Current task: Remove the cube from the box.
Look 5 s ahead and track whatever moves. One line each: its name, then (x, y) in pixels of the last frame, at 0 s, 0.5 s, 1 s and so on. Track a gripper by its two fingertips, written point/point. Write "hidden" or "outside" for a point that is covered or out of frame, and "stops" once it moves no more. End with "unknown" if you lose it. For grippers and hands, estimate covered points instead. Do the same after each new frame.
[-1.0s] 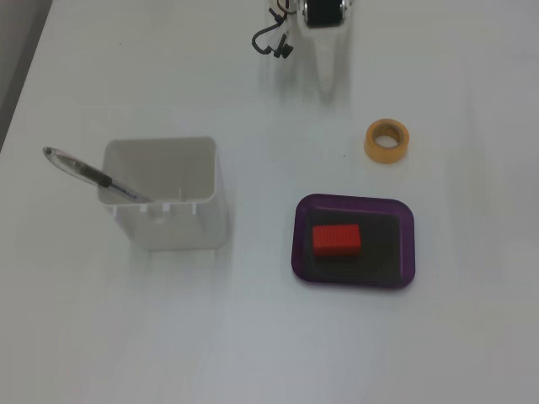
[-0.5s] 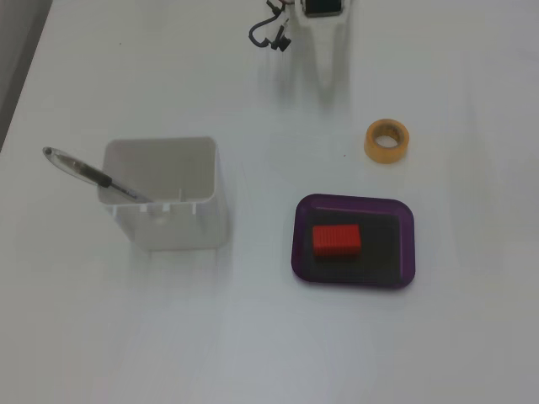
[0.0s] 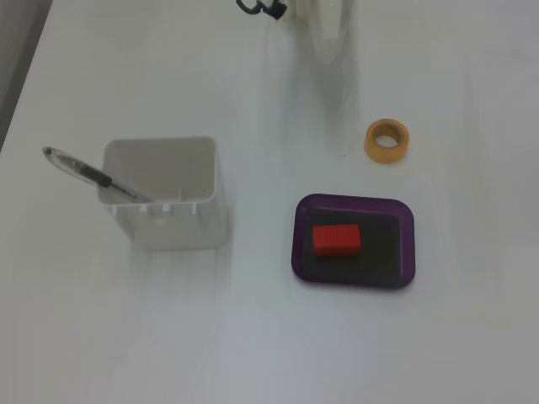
red cube: (336, 240) (336, 240) (336, 240) (336, 240) (336, 240) (338, 241) (349, 217) (286, 118) (286, 116) (288, 117) (297, 124)
gripper: (325, 70)/(329, 73) (336, 159)/(340, 170) (353, 214)/(360, 232) (351, 232)/(358, 250) (323, 234)/(328, 252) (324, 234)/(329, 251) (346, 220)/(348, 227) (283, 137)/(284, 143) (279, 111)/(279, 117) (282, 126)/(282, 131) (294, 128)/(295, 133)

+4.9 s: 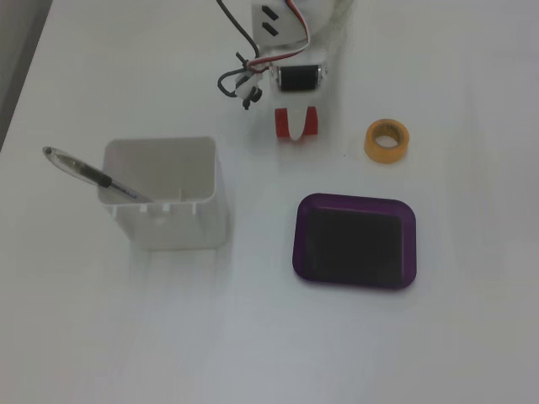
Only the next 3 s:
red cube: (296, 122) (297, 130) (300, 139) stops
gripper: (293, 128)/(293, 133) (294, 127)/(295, 135) (291, 111)/(292, 117) (294, 47)/(296, 46) (299, 88)/(298, 92) (300, 88)/(300, 88) (300, 88)/(300, 88)

